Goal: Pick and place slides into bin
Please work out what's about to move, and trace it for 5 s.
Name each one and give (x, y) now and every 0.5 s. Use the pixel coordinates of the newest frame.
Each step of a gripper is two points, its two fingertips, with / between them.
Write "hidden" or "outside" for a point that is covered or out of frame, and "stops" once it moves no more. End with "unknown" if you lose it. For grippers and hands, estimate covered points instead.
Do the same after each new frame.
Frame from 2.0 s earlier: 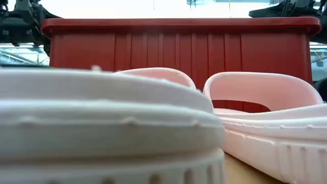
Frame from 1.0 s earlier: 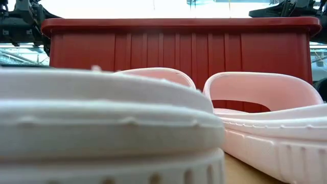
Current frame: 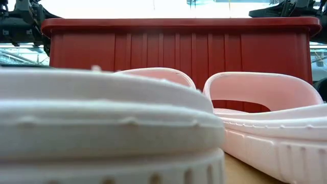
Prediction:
left gripper: (64, 19)/(50, 57) (64, 19)/(50, 57) (64, 19)/(50, 57) (67, 18)/(50, 58) (75, 15)/(50, 61) (74, 8)/(50, 59) (72, 2)/(51, 55) (72, 3)/(51, 55) (73, 5)/(51, 56) outside outside
right gripper: (249, 14)/(271, 49) (249, 14)/(271, 49) (249, 12)/(271, 48) (250, 10)/(271, 47) (250, 12)/(273, 48) (250, 12)/(273, 49) (252, 10)/(275, 47) (255, 9)/(276, 47) (256, 8)/(277, 46) outside outside

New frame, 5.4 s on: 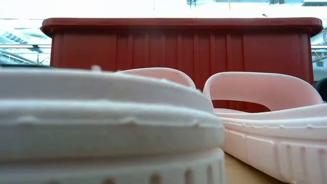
pink slide sandal: (107, 128) (107, 128) (107, 128) (107, 128) (107, 128) (107, 128) (107, 128) (107, 128) (107, 128) (114, 127) (114, 127)
left gripper: outside outside outside outside outside outside outside outside outside (23, 102)/(3, 105) (33, 110)/(5, 112)

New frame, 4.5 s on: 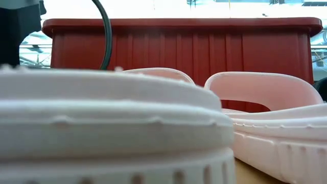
pink slide sandal: (114, 127) (114, 127) (114, 127) (114, 127) (116, 127) (125, 126) stops
black slide sandal: (31, 85) (31, 85) (31, 85) (31, 85) (28, 70) (18, 10) hidden hidden hidden (130, 5) (124, 19)
left gripper: (23, 102)/(3, 105) (33, 110)/(5, 112) (22, 104)/(3, 106) (10, 92)/(0, 95) outside outside outside outside outside outside (129, 21)/(120, 21)

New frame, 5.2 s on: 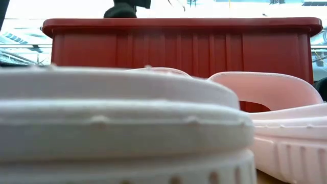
left gripper: (129, 21)/(120, 21) (128, 43)/(119, 43) (126, 68)/(117, 68) (124, 81)/(115, 81) (120, 86)/(111, 86) (120, 89)/(108, 89) (124, 89)/(103, 89) (129, 87)/(102, 87) (131, 80)/(103, 80) (127, 63)/(101, 63) (123, 42)/(100, 42)

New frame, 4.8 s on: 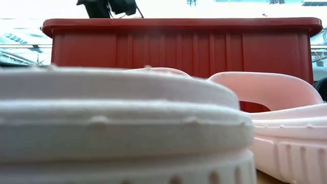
black slide sandal: (10, 82) (10, 82) (10, 82) (10, 82) (10, 82) (10, 82) (10, 82) (10, 82) (10, 82) (14, 72) hidden
left gripper: (123, 49)/(100, 49) (123, 31)/(101, 31) (126, 7)/(97, 5) outside outside outside outside (58, 66)/(6, 69) (67, 101)/(13, 102) (57, 110)/(32, 110) outside

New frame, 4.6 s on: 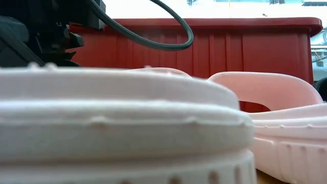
black slide sandal: (15, 69) hidden hidden hidden hidden hidden hidden (126, 2) (126, 6) (126, 10) (120, 19)
left gripper: (54, 110)/(36, 110) outside outside outside outside outside outside outside outside outside (124, 7)/(114, 7)

